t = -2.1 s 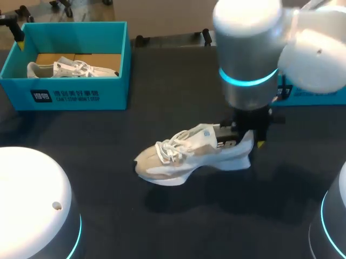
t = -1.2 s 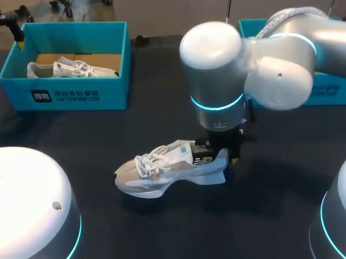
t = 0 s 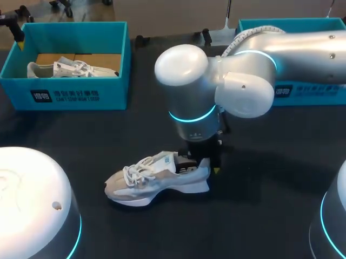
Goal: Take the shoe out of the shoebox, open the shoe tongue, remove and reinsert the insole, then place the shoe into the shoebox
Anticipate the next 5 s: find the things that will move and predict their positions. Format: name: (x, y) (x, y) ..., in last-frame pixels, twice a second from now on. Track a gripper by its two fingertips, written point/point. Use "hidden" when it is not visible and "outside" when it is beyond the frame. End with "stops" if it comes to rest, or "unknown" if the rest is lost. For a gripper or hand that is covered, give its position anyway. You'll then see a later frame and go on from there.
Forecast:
robot's right gripper: (209, 172)/(214, 172) (208, 175)/(213, 174) (204, 176)/(214, 175) (194, 165)/(225, 164) (210, 159)/(239, 149) (222, 163)/(243, 146) (245, 155)/(255, 136) (250, 156)/(257, 138) (252, 164)/(258, 142) (257, 168)/(261, 145) (258, 173)/(260, 148)

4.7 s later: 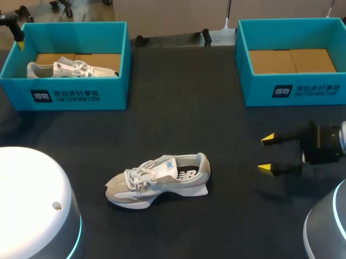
robot's right gripper: (260, 168)/(263, 145) (259, 174)/(260, 149) (251, 175)/(250, 150) (236, 180)/(233, 156) (228, 183)/(224, 158) (212, 183)/(208, 158) (206, 186)/(201, 161) (201, 186)/(196, 161) (196, 188)/(191, 163) (192, 189)/(187, 165) (191, 188)/(186, 167)

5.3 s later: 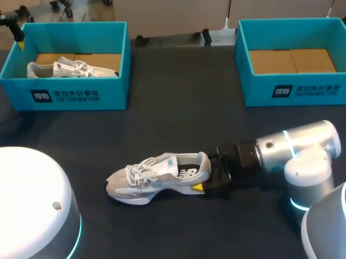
robot's left gripper: (21, 48)/outside (21, 48)/outside (21, 48)/outside (53, 58)/(22, 61) (66, 66)/(34, 69) (93, 84)/(62, 85) (125, 111)/(93, 109) (129, 110)/(98, 108) (159, 142)/(126, 141) (168, 144)/(135, 142) (180, 154)/(148, 153)
robot's right gripper: (191, 187)/(188, 166) (195, 186)/(195, 164) stops

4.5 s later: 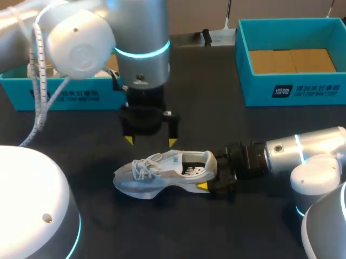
robot's left gripper: (168, 144)/(135, 142) (180, 154)/(148, 153) (186, 161)/(155, 159) (181, 170)/(152, 166) (172, 162)/(152, 160) (157, 159)/(156, 159) (142, 160)/(141, 160) (123, 170)/(122, 170) (121, 176)/(118, 177) (121, 172)/(106, 178) (131, 148)/(102, 161)

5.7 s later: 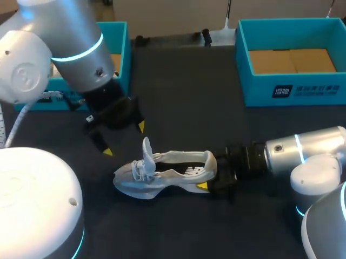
robot's left gripper: (138, 132)/(111, 153) (139, 120)/(124, 146) (138, 123)/(140, 148) (134, 121)/(151, 139) (135, 130)/(165, 139) (134, 146)/(168, 146) (143, 147)/(176, 151) (153, 154)/(178, 159) (165, 158)/(167, 158) (149, 156)/(150, 156) (124, 160)/(125, 160)

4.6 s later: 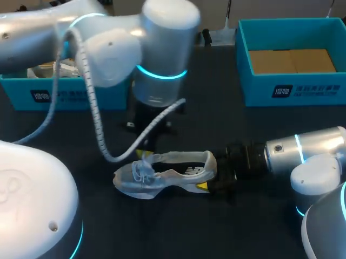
robot's left gripper: (143, 155)/(145, 156) (122, 162)/(123, 162) (115, 167)/(126, 166) (108, 152)/(124, 152) (123, 128)/(133, 132) (153, 129)/(153, 129) (163, 140)/(163, 140) (173, 151)/(173, 152) (177, 160)/(177, 160) (180, 167)/(180, 168) (181, 177)/(181, 177)

